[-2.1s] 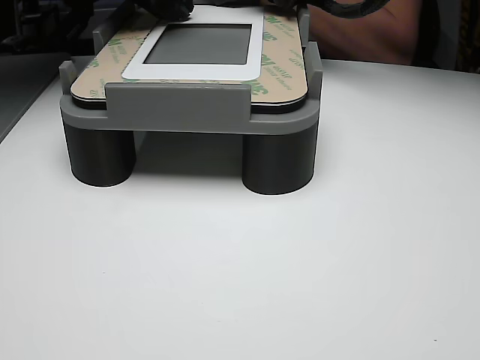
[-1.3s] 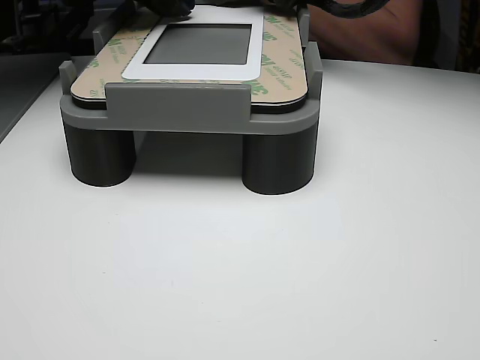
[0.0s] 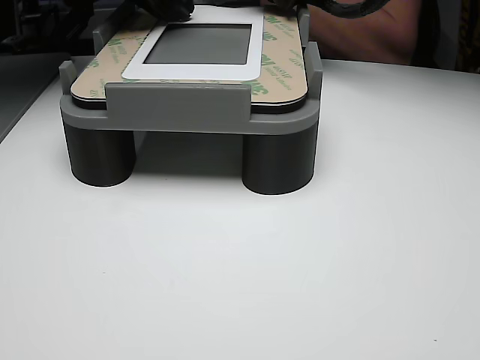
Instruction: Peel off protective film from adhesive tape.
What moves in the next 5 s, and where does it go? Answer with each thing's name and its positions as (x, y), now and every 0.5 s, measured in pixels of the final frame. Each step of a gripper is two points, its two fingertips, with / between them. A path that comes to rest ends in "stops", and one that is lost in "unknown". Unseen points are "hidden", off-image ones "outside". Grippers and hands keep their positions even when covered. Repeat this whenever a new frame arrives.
left gripper: (187, 19)/(193, 10) (185, 19)/(191, 10) (183, 19)/(189, 10) (182, 18)/(188, 9) (182, 16)/(188, 7) (182, 14)/(188, 6) stops

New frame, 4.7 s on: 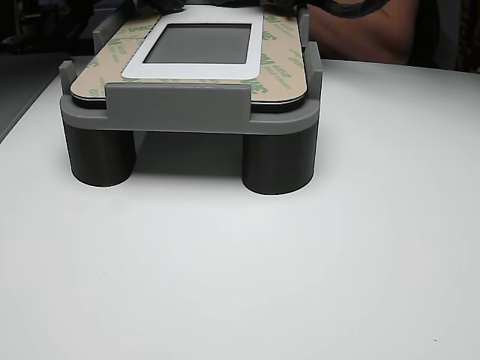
left gripper: (181, 11)/(185, 3) (182, 12)/(186, 4) (182, 13)/(187, 5) (182, 14)/(187, 5) (179, 14)/(185, 6) (176, 13)/(181, 5) (173, 13)/(178, 4) (172, 13)/(178, 4) (176, 15)/(181, 6) (175, 14)/(180, 6) (169, 11)/(173, 5)

